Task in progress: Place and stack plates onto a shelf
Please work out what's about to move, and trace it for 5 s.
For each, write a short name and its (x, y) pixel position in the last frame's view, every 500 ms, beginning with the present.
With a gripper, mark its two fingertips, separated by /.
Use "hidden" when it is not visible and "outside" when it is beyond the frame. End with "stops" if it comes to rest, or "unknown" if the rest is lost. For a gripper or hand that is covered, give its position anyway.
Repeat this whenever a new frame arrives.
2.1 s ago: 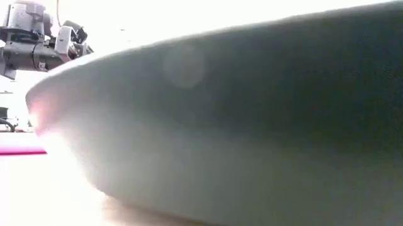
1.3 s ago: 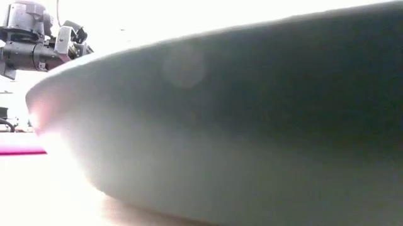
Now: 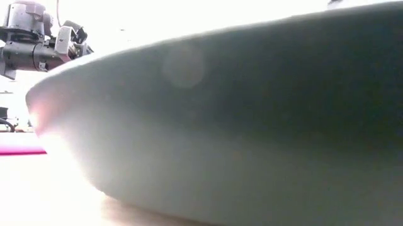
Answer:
light blue plate: hidden hidden hidden hidden hidden hidden (218, 11) (179, 36) hidden hidden hidden
robot's right gripper: outside (374, 17)/(353, 38) outside outside outside (294, 34)/(294, 34) (246, 23)/(246, 23) (205, 62)/(205, 62) (197, 88)/(197, 88) (197, 90)/(199, 92) (198, 29)/(199, 35)

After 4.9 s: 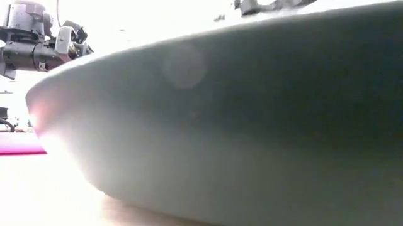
robot's left gripper: (124, 67)/(123, 65) (124, 67)/(123, 65) (124, 62)/(124, 59) (140, 23)/(137, 19) (166, 91)/(160, 95) (164, 148)/(158, 154) (180, 120)/(179, 120) (178, 32)/(178, 32) (168, 56)/(168, 57) (165, 60)/(164, 61) (165, 60)/(164, 61)
robot's right gripper: (195, 41)/(197, 46) outside outside/(275, 5) outside/(276, 3) outside/(276, 3) outside/(275, 5) outside/(275, 5) outside/(275, 6) outside/(275, 8) stops

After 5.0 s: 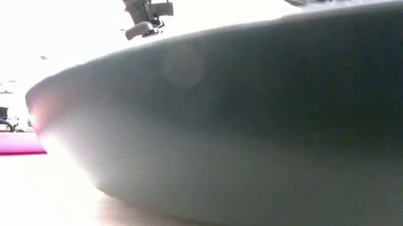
robot's left gripper: (165, 60)/(164, 61) (165, 60)/(164, 61) (168, 58)/(166, 60) (169, 26)/(170, 24) outside (128, 16)/(131, 7) (128, 22)/(132, 13) stops
robot's right gripper: (281, 1)/(274, 10) (281, 1)/(274, 11) (281, 2)/(274, 11) (280, 7)/(273, 16) (279, 22)/(273, 32) (307, 79)/(303, 83) (328, 115)/(321, 116) (326, 135)/(318, 134) (327, 144)/(320, 142) (329, 139)/(329, 139) (270, 56)/(270, 56)

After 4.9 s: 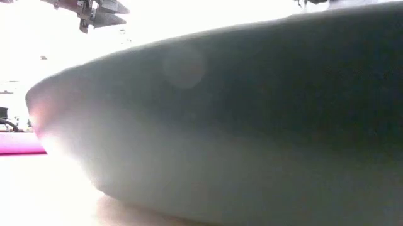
robot's right gripper: (291, 81)/(291, 81) (227, 25)/(227, 25) (204, 60)/(204, 60) (201, 81)/(201, 81) (199, 70)/(202, 74) (211, 15)/(212, 20) (261, 16)/(257, 24) (280, 30)/(275, 38) stops

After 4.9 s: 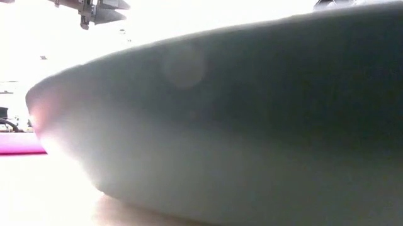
bright pink plate: (30, 143) (30, 143) (30, 143) (30, 143) (30, 143) (30, 143) (30, 143) (30, 143) (30, 143) (28, 133) (34, 137)
robot's left gripper: (129, 18)/(133, 9) (128, 17)/(133, 9) (129, 17)/(133, 7) (129, 19)/(133, 9) (128, 9)/outside (107, 51)/(109, 47) (95, 80)/(96, 81) (104, 102)/(98, 103) (94, 129)/(83, 133) (101, 136)/(92, 140) (94, 144)/(91, 145)
robot's right gripper: (280, 32)/(274, 40) (280, 33)/(275, 41) (280, 33)/(275, 41) (279, 36)/(274, 44) (278, 42)/(273, 49) (278, 41)/(273, 49) (278, 41)/(273, 49) (278, 41)/(273, 49) (277, 43)/(273, 50) stops

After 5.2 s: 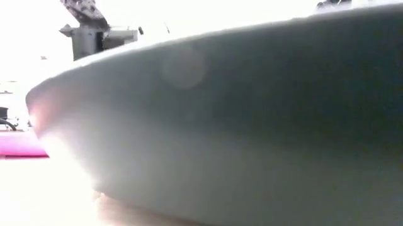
bright pink plate: (39, 144) hidden (188, 23) hidden hidden hidden hidden hidden hidden hidden hidden
robot's left gripper: (98, 136)/(97, 136) (144, 67)/(144, 67) (167, 21)/(167, 21) (154, 52)/(154, 52) (154, 66)/(155, 65) (152, 66)/(153, 65) (152, 65)/(158, 64) (143, 44)/(151, 41) (121, 11)/(126, 3) (134, 18)/(135, 6) (133, 4)/outside
robot's right gripper: (277, 45)/(273, 52) (277, 46)/(273, 53) (277, 46)/(273, 53) (277, 46)/(273, 53) (277, 46)/(273, 53) (277, 46)/(273, 53) (277, 46)/(273, 53) (278, 54)/(274, 60) (278, 54)/(274, 61) (283, 76)/(281, 80) (315, 111)/(315, 111)

